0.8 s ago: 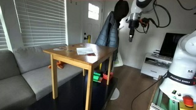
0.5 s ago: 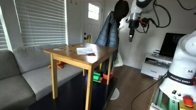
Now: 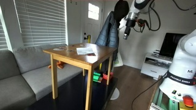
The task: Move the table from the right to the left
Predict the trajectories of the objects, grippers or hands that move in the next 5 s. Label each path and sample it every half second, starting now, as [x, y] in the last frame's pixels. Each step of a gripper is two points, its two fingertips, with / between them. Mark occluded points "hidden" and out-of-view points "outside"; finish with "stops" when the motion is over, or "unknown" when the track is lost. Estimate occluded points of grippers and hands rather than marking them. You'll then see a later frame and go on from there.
small wooden table: [82, 62] [82, 62] [82, 62] [82, 62] [82, 62] [82, 62] [82, 62] [81, 62] [79, 63] [74, 65] [70, 66]
gripper: [126, 40]/[125, 39] [116, 35]/[114, 36] [110, 39]/[108, 39] [108, 43]/[108, 43] [108, 45]/[108, 45] [108, 46]/[108, 46] [108, 47]/[108, 47] [108, 47]/[108, 47] [106, 47]/[106, 47] [105, 48]/[105, 48] [104, 49]/[104, 49]

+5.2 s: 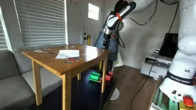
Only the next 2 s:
gripper: [103, 49]/[103, 49] [103, 49]/[103, 49] [108, 45]/[108, 45] [116, 39]/[116, 39] [124, 30]/[121, 30]

